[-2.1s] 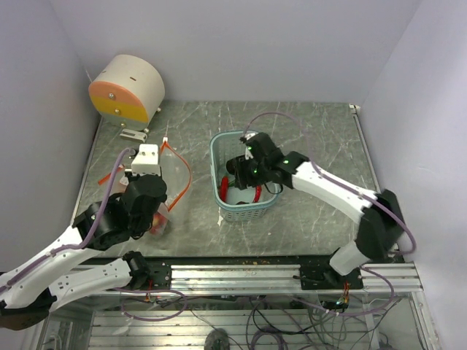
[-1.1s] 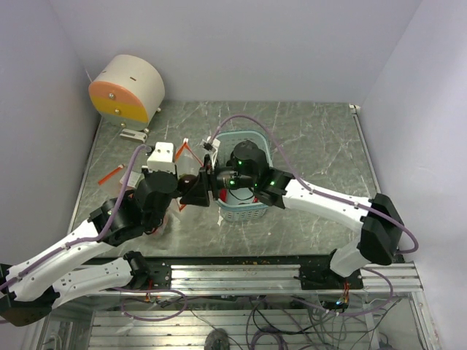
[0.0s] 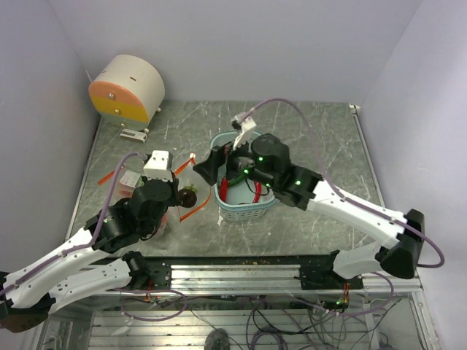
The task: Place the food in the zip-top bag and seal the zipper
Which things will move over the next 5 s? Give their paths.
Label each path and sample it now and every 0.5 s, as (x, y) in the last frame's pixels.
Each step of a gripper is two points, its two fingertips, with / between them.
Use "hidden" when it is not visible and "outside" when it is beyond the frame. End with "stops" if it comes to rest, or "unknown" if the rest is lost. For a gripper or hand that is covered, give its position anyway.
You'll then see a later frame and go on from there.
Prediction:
clear zip-top bag with orange zipper: (188, 191) (186, 194) (187, 195) (186, 196) (185, 198) (186, 198) (192, 198) (195, 198) (198, 197) (191, 196) (183, 195)
dark purple mangosteen: (188, 196) (177, 216) (181, 222) (182, 225) (183, 228) (185, 229) (189, 228) (193, 227) (194, 225) (187, 223) (182, 223)
red chili pepper: (224, 189) (224, 189) (228, 188) (238, 187) (249, 186) (241, 182) (209, 175) (203, 175) (197, 188) (187, 196) (182, 195)
robot's right gripper: (195, 166)/(217, 153) (218, 165)/(242, 162) (224, 174)/(245, 170) (238, 171)/(240, 170) (241, 161)/(242, 160) (237, 149)/(238, 148) (208, 147)/(208, 146) (199, 144)/(199, 144) (190, 168)/(196, 164) (206, 161)/(227, 153) (230, 179)/(250, 175)

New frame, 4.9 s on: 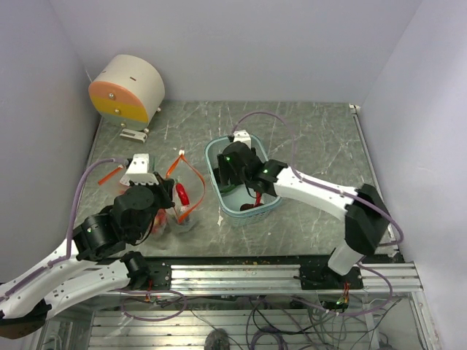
red chili pepper: (256, 190) (252, 191) (247, 188) (231, 181) (200, 185) (188, 188) (185, 197) (185, 201) (184, 202) (182, 203) (180, 204)
robot's left gripper: (173, 180)/(173, 180) (167, 181)/(167, 181) (163, 182)/(163, 182) (165, 182)/(165, 182) (177, 181)/(177, 181) (179, 181)/(179, 181) (179, 181)/(179, 181) (177, 183)/(177, 183) (174, 184)/(174, 184) (170, 184)/(170, 184) (168, 186)/(168, 186)
robot's right gripper: (223, 176)/(243, 171) (236, 186)/(257, 181) (245, 187)/(248, 187) (232, 163)/(236, 162) (194, 180)/(197, 178) (185, 182)/(188, 180) (176, 192)/(198, 183) (204, 166)/(233, 159) (235, 183)/(258, 178) (238, 213)/(256, 205) (244, 211)/(248, 209)

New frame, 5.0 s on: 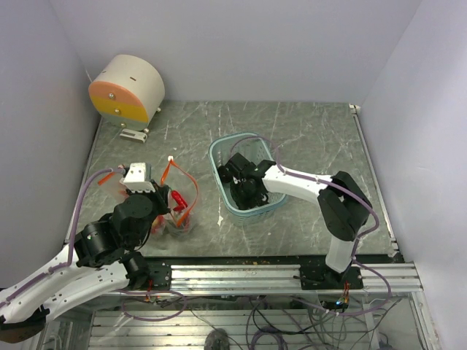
dark red fruit: hidden (217, 168) (199, 180) (179, 194) (177, 199) stops
robot's right gripper: (243, 209)/(249, 207) (224, 175)/(230, 171) (181, 195)/(187, 190) (172, 189)/(195, 175) (220, 176)/(246, 168) (253, 211)/(276, 202) (264, 215)/(272, 211) (259, 192)/(260, 192) (249, 198)/(270, 193) (251, 200)/(263, 198) (228, 176)/(241, 172)

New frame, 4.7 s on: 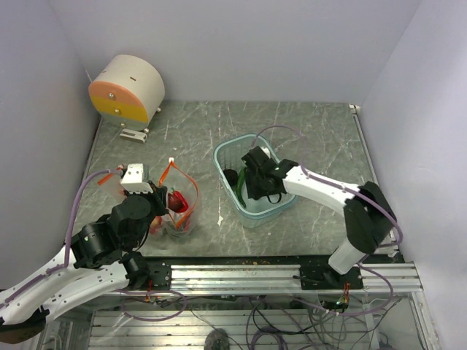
small dark red fruit: hidden hidden (184, 199) (192, 216) stops
green cucumber-like pepper: (239, 187) (239, 187) (239, 187) (240, 187) (240, 187) (244, 187) (249, 187) stops
dark round plum: (231, 176) hidden hidden hidden (231, 176) (233, 181) (237, 189) (237, 190) (238, 190) (242, 196) (246, 201)
robot's right gripper: (251, 194)/(263, 192) (193, 196)/(202, 187) (177, 194)/(190, 185) (196, 174)/(223, 163) (229, 163)/(254, 159) (232, 168)/(252, 166) (246, 172)/(249, 172) (250, 162)/(251, 162) (233, 162)/(252, 160) (234, 181)/(255, 177) (244, 189)/(251, 188)

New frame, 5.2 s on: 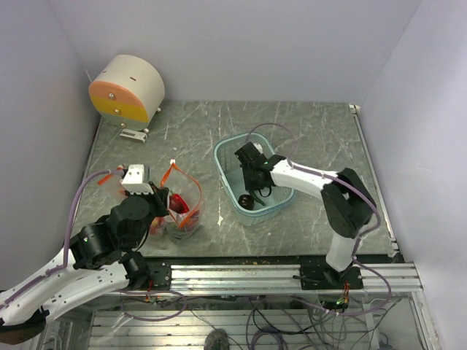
green cucumber-like pepper: (252, 190) (241, 147) (192, 167) (181, 184) (181, 189) (180, 188) (191, 192) (192, 192) (192, 191) (193, 192) (185, 191)
dark round plum: (246, 201) (246, 201) (246, 201) hidden hidden (246, 201) (246, 201) (246, 201) (248, 182) (205, 192) (193, 196)
robot's left gripper: (167, 188)/(167, 188) (168, 188)/(168, 188) (173, 187)/(173, 187) (170, 186)/(170, 186) (170, 186)/(170, 186) (168, 184)/(168, 184) (181, 187)/(181, 187) (180, 186)/(180, 186) (180, 186)/(180, 186) (186, 188)/(186, 188) (180, 187)/(180, 187)
robot's right gripper: (250, 188)/(252, 188) (237, 153)/(240, 152) (185, 178)/(187, 176) (173, 197)/(182, 191) (191, 186)/(213, 174) (237, 171)/(260, 168) (239, 200)/(260, 195) (241, 208)/(253, 205) (243, 183)/(257, 179) (196, 206)/(205, 194) (189, 203)/(201, 194)

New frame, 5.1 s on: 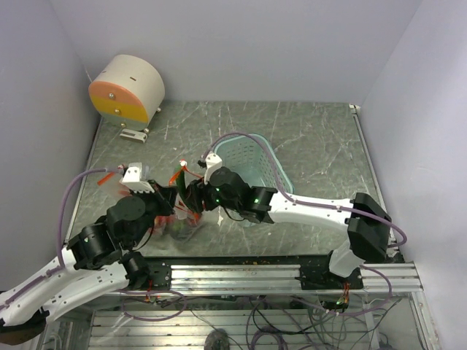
clear zip-top bag with orange zipper: (185, 206) (186, 206) (189, 205) (191, 196) (188, 199) (200, 201) (208, 201) (209, 202) (206, 200) (204, 207) (206, 217)
dark purple mangosteen: (179, 230) (181, 230) (182, 230) (191, 221) (184, 225) (202, 227) (211, 226) (210, 225) (203, 216) (203, 219) (212, 234)
red chili pepper: (182, 207) (183, 207) (184, 207) (187, 201) (183, 206) (196, 204) (205, 204) (207, 205) (197, 199) (189, 207) (191, 225)
red chili pepper: (186, 211) (187, 211) (188, 211) (192, 207) (187, 211) (200, 209) (208, 208) (210, 209) (198, 203) (187, 212) (189, 230)
dark red fruit: hidden hidden hidden hidden hidden hidden hidden hidden hidden (183, 209) (184, 229)
small dark red fruit: (193, 222) (194, 222) (196, 222) (203, 214) (197, 217) (213, 217) (223, 214) (223, 214) hidden hidden hidden
green cucumber-like pepper: (182, 191) (182, 191) (185, 190) (179, 184) (182, 193) (196, 194) (204, 194) (206, 195) (200, 191) (192, 200) (192, 215)
dark round plum: (193, 197) (193, 198) (195, 203) (194, 194) (186, 210) hidden hidden hidden hidden (202, 219) (208, 232)
robot's left gripper: (178, 187)/(178, 187) (179, 189)/(179, 189) (178, 188)/(178, 188) (167, 184)/(167, 184) (168, 177)/(168, 177) (184, 190)/(184, 190) (194, 190)/(194, 190) (197, 189)/(197, 189) (165, 173)/(187, 177) (148, 177)/(169, 198) (171, 186)/(186, 212)
robot's right gripper: (188, 200)/(201, 192) (183, 195)/(206, 181) (199, 192)/(216, 183) (196, 175)/(197, 174) (195, 185)/(196, 184) (197, 180)/(203, 176) (181, 172)/(195, 165) (185, 167)/(190, 164) (194, 168)/(195, 167) (188, 177)/(188, 176) (197, 189)/(196, 188)

